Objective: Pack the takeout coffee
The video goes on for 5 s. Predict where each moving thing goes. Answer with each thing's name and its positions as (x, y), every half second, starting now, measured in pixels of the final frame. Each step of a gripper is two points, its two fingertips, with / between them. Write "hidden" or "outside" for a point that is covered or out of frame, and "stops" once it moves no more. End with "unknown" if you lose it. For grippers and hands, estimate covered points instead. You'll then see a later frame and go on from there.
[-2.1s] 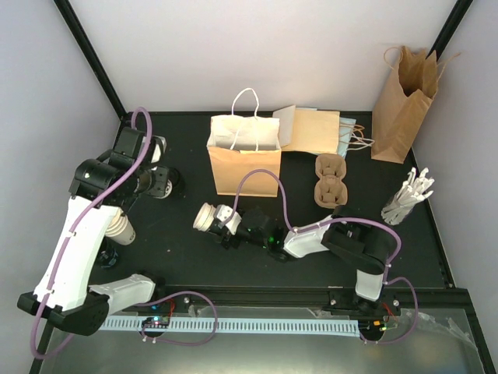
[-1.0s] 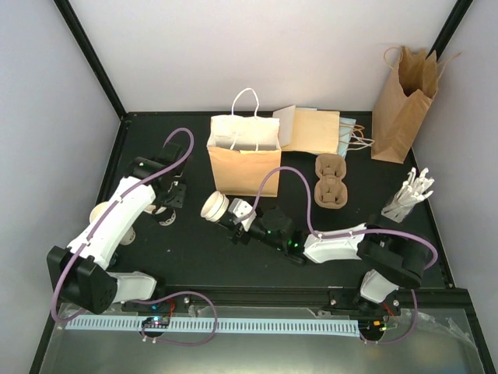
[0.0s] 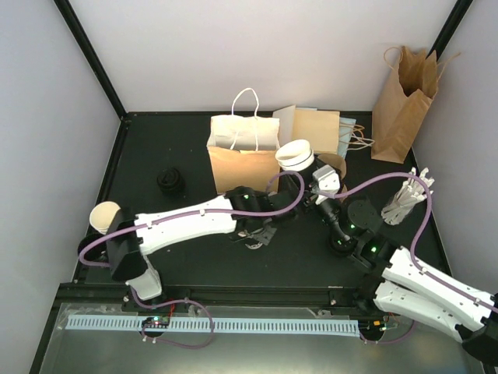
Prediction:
stack of black paper cups: (301, 165) (316, 163) (331, 157) (342, 153) (322, 159) (294, 169) (264, 187) (249, 193) (237, 194) (222, 189) (180, 189)
left gripper: (263, 223)/(244, 233) (268, 224)/(249, 234) (268, 224)/(250, 234) (267, 223)/(248, 233) (244, 204)/(232, 212) (214, 180)/(212, 184) (220, 185)/(218, 188) (226, 192)/(224, 195) (223, 193)/(222, 197) (206, 186)/(205, 190) (166, 190)/(165, 194)
right gripper: (315, 160)/(293, 178) (330, 159)/(308, 175) (346, 157)/(319, 168) (357, 157)/(327, 163) (336, 157)/(309, 172) (305, 157)/(284, 186) (274, 174)/(259, 204) (259, 178)/(246, 210) (251, 179)/(239, 214) (256, 176)/(242, 216) (272, 181)/(255, 218)

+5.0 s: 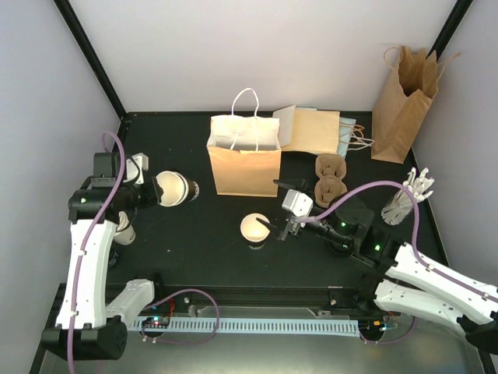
stack of black paper cups: (177, 189) (153, 196) (149, 199) stops
left gripper: (163, 190)/(162, 195) (150, 196)/(149, 200) (146, 197)/(143, 202) (146, 196)/(144, 202) (148, 190)/(145, 195) (174, 198)/(171, 203) (200, 207)/(197, 211) (227, 215)/(224, 219) (234, 214)/(231, 218) stops
right gripper: (273, 182)/(256, 218) (289, 189)/(268, 220) (300, 191)/(275, 217) (302, 194)/(276, 218) (300, 197)/(276, 219) (310, 210)/(299, 226) (319, 223)/(323, 234) (329, 235)/(347, 242) (329, 236)/(351, 245) stops

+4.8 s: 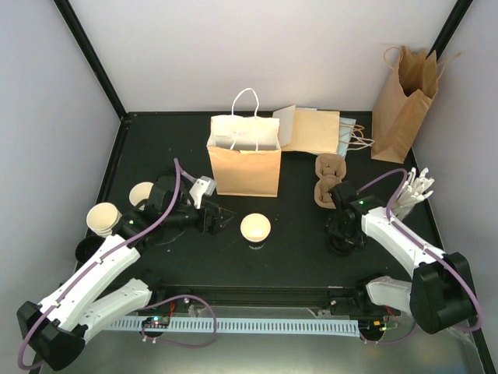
black plastic lid: (341, 241) (341, 241) (339, 240) (338, 238) (338, 236) (334, 227) (295, 221) (264, 223) (259, 225) (255, 227) (255, 227)
left gripper: (236, 213)/(233, 217) (236, 213)/(233, 217) (237, 214)/(234, 217) (237, 214)/(234, 217) (237, 214)/(234, 217) (237, 214)/(234, 217) (233, 215)/(231, 218) (232, 217)/(230, 221) (236, 219)/(234, 223) (240, 221)/(237, 226) (239, 222)/(237, 227)
right gripper: (328, 236)/(352, 245) (328, 235)/(352, 245) (327, 235)/(351, 244) (326, 234)/(350, 243) (326, 232)/(350, 241) (322, 223)/(346, 232) (284, 214)/(303, 229) (255, 214)/(269, 233) (251, 216)/(266, 236) stops

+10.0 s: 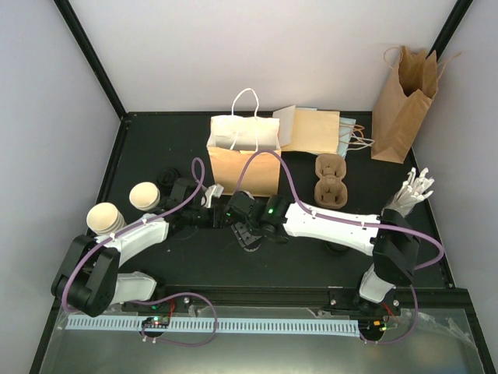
single black paper cup: (251, 235) (250, 235) (249, 236) (248, 237) (247, 237) (246, 238) (244, 239) stops
black plastic lid: (251, 230) (250, 231) (249, 231) (248, 232) (247, 233) (246, 233) (244, 235) stops
left gripper: (241, 216)/(239, 221) (241, 216)/(239, 221) (241, 216)/(239, 221) (241, 216)/(239, 221) (241, 216)/(239, 221) (241, 216)/(239, 221) (241, 217)/(239, 222) (241, 218)/(239, 222) (240, 219)/(238, 223) (237, 221)/(234, 226) (229, 226)/(227, 230)
right gripper: (243, 221)/(258, 242) (241, 222)/(257, 242) (239, 223)/(256, 243) (239, 223)/(255, 244) (238, 224)/(254, 244) (237, 225)/(253, 245) (234, 226)/(251, 246) stops

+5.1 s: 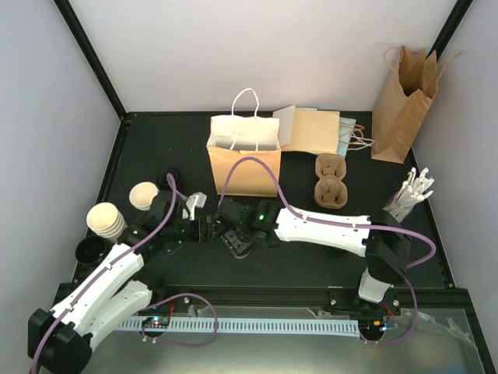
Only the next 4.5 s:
single black paper cup: (241, 241) (241, 241) (248, 242) (255, 242) (261, 239) (267, 236) (279, 226) (297, 188) (289, 138) (262, 181)
black plastic lid: (241, 236) (241, 236) (248, 238) (255, 237) (261, 234) (267, 231) (280, 221) (298, 182) (292, 132) (263, 178)
paper bag with white handles: (244, 155) (244, 155) (244, 155) (244, 155) (244, 155) (244, 155) (244, 155) (245, 156) (247, 166) (246, 182)
left gripper: (227, 228)/(225, 231) (227, 230)/(225, 234) (227, 227)/(224, 231) (226, 220)/(223, 224) (224, 209)/(221, 213) (221, 184)/(218, 190) (223, 130)/(221, 137) (225, 127)/(222, 135) (218, 150)/(213, 155) (216, 178)/(210, 181)
right gripper: (232, 228)/(248, 248) (233, 228)/(249, 248) (239, 229)/(256, 249) (245, 228)/(262, 249) (250, 226)/(267, 246) (257, 222)/(275, 242) (271, 211)/(288, 232) (290, 173)/(305, 194) (289, 123)/(288, 151) (265, 167)/(261, 193)

